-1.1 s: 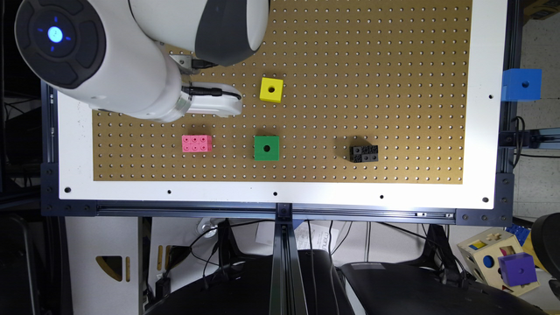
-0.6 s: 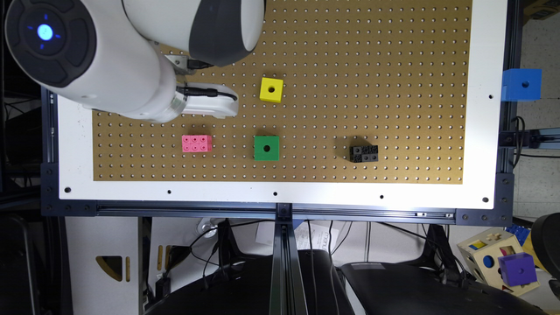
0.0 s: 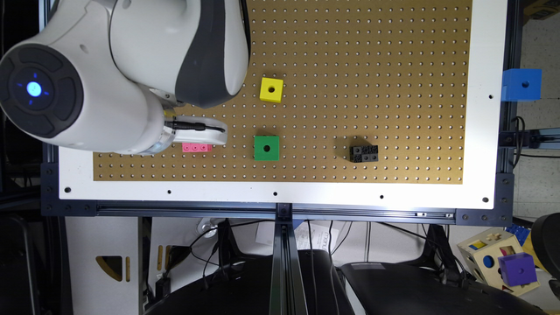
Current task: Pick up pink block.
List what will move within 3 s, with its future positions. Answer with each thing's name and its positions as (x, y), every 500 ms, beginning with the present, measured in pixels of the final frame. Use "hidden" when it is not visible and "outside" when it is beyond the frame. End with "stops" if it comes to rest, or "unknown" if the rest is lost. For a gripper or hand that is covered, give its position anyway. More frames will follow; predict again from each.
pink block: (197, 144) (197, 144) (197, 144) (197, 144) (191, 143) (184, 143) (179, 143)
gripper: (186, 136) (193, 138) (188, 143) (193, 148) (195, 148) (190, 148) (180, 148)

